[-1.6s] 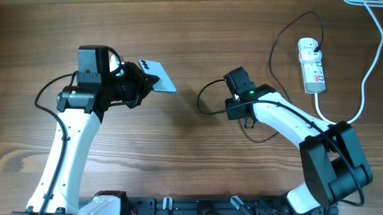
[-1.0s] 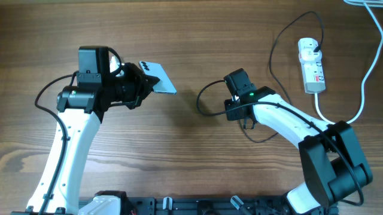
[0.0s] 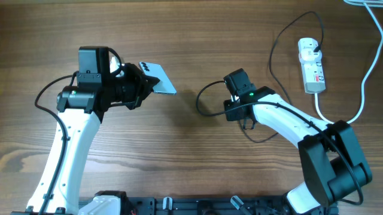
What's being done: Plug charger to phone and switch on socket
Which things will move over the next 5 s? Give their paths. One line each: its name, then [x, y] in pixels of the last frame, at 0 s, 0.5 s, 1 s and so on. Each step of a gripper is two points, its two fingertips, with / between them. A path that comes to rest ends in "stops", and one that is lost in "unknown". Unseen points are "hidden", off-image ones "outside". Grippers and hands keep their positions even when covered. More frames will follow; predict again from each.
light blue smartphone: [157, 78] [158, 77] [158, 75] [164, 68] [178, 51] [187, 38] [181, 35] [181, 34] stops
black charger cable: [277, 81] [277, 81] [278, 81] [273, 81] [261, 80] [251, 79] [250, 75] [249, 73] [249, 71] stops
robot's left gripper: [157, 81]/[158, 81] [158, 81]/[158, 81] [158, 81]/[158, 81] [162, 70]/[162, 70] [173, 48]/[173, 48] [183, 47]/[183, 46] [179, 42]/[179, 42] stops
robot's right gripper: [235, 110]/[238, 110] [236, 111]/[239, 110] [237, 110]/[238, 109] [222, 100]/[222, 100] [202, 109]/[202, 109] [196, 91]/[197, 91] [193, 87]/[193, 87] [190, 80]/[190, 80] [191, 76]/[191, 76] [191, 74]/[191, 74] [191, 72]/[191, 72]

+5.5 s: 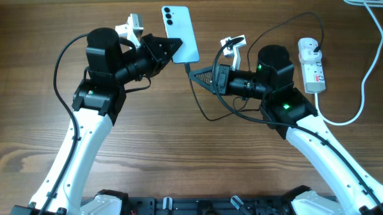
light blue smartphone: [180, 35] [187, 40] [180, 58] [160, 81] [145, 75] stops
black charger cable: [249, 71] [250, 74] [249, 81] [242, 88] [233, 83] stops
robot's left gripper: [181, 43]/[181, 43] [187, 48]/[187, 48] [179, 65]/[179, 65] [160, 80]/[160, 80] [145, 78]/[145, 78] stops
robot's right gripper: [191, 74]/[191, 74] [188, 71]/[194, 73] [202, 71]/[210, 72] [255, 66]/[272, 67] [277, 61]/[302, 62] [319, 57]/[319, 57] [329, 63]/[329, 63] [325, 66]/[325, 66] [323, 61]/[323, 61] stops

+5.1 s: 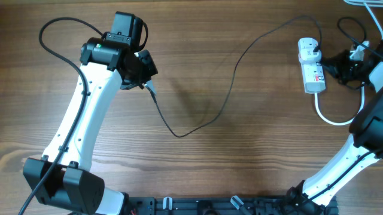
light blue smartphone: [145, 73] [145, 73] [144, 72] [141, 66] [138, 57] [136, 51] [140, 54] [139, 52] [137, 56] [134, 57] [134, 57]
black charger cable: [233, 81] [233, 81] [232, 80] [229, 77] [225, 73] [222, 70] [223, 70] [224, 69] stops
robot's left gripper: [145, 75]/[146, 75] [145, 75]/[146, 75] [145, 76]/[145, 76] [143, 64]/[143, 64] [127, 60]/[127, 60] [129, 62]/[129, 62] [133, 63]/[133, 63] [133, 59]/[133, 59] [118, 51]/[144, 42] [106, 47]/[132, 30] [107, 48]/[133, 30]
robot's right gripper: [322, 61]/[322, 61] [323, 62]/[323, 62] [327, 63]/[327, 63] [358, 84]/[379, 108] [374, 69]/outside stops

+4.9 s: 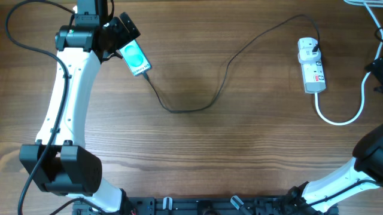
robot's left gripper: [107, 48]/[133, 30] [107, 48]/[133, 30] [107, 48]/[133, 30] [107, 48]/[133, 30] [107, 48]/[133, 30] [107, 48]/[133, 30] [107, 48]/[133, 30] [107, 48]/[133, 30] [102, 44]/[129, 25] [85, 63]/[112, 43] [101, 72]/[127, 65]
robot's right gripper: [375, 69]/outside [375, 69]/outside outside [329, 17]/[369, 32] [268, 61]/[303, 47] [265, 99]/[299, 86] [263, 116]/[295, 106] stops

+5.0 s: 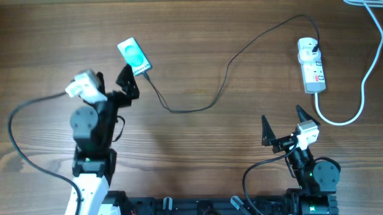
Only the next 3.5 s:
robot's left gripper: [101, 72]/[127, 65] [111, 104]/[135, 99] [110, 119]/[134, 112] [97, 118]/[123, 111] [95, 116]/[126, 112] stops

